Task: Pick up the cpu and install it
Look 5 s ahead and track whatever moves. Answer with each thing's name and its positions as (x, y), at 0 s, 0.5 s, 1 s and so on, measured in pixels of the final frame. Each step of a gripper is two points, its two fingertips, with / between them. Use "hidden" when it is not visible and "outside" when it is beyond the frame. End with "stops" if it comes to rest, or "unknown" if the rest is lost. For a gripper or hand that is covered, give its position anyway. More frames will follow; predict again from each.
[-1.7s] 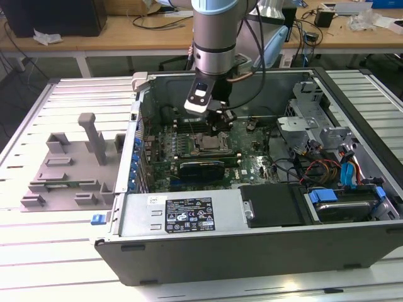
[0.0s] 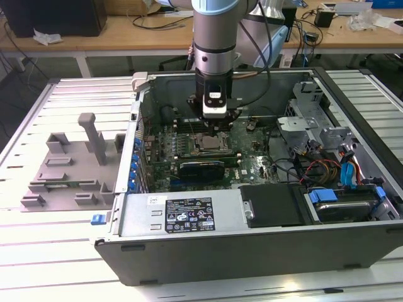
gripper: (213, 135)/(213, 135) (213, 135)/(213, 135) (213, 135)/(213, 135) (213, 136)/(213, 136) (213, 137)/(212, 137) (212, 139)/(212, 139) (211, 140)/(211, 140) (205, 141)/(205, 141) (203, 142)/(203, 142) stops

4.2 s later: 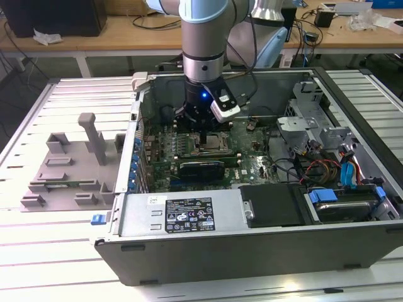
metal CPU socket lever: (196, 141) (196, 141) (201, 144) (207, 148) stops
gripper: (203, 142)/(203, 142) (202, 143)/(202, 143) (200, 144)/(199, 144) (198, 145)/(198, 145) (198, 145)/(198, 145) (198, 146)/(198, 146) (198, 146)/(198, 146) (198, 146)/(198, 146) (199, 139)/(198, 139) (212, 138)/(212, 138) (214, 133)/(214, 133)

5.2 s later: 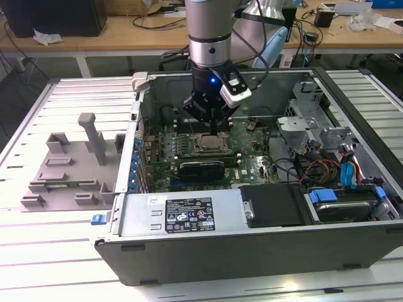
gripper: (214, 133)/(214, 133) (214, 133)/(214, 133) (214, 133)/(214, 133) (212, 133)/(212, 133) (206, 133)/(205, 133) (196, 133)/(196, 133) (194, 133)/(194, 133) (190, 133)/(190, 133) (190, 133)/(189, 133) (189, 132)/(189, 132) (185, 131)/(185, 131)

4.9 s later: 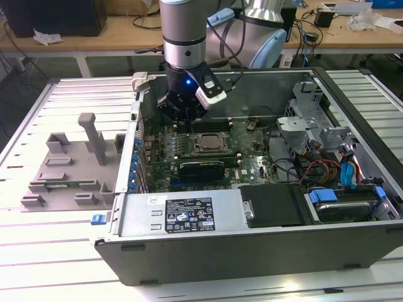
metal CPU socket lever: (191, 126) (191, 126) (191, 126) (191, 126) (191, 126) (191, 126) (191, 126) (191, 126) (193, 126) (196, 126) (200, 127)
gripper: (187, 131)/(187, 131) (183, 129)/(183, 129) (185, 126)/(184, 126) (185, 124)/(184, 124) (184, 122)/(184, 122) (182, 120)/(182, 120) (182, 119)/(182, 119) (183, 117)/(183, 117) (190, 118)/(190, 118) (199, 118)/(199, 118) (201, 118)/(201, 118)

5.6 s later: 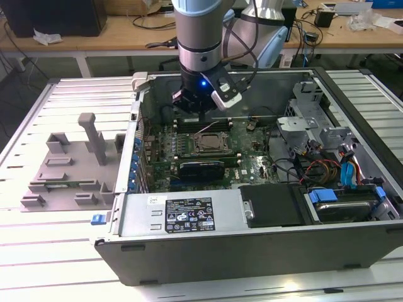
gripper: (202, 120)/(202, 120) (204, 123)/(203, 123) (208, 124)/(208, 124) (208, 123)/(208, 123) (209, 123)/(209, 123) (211, 125)/(211, 125) (212, 126)/(212, 126) stops

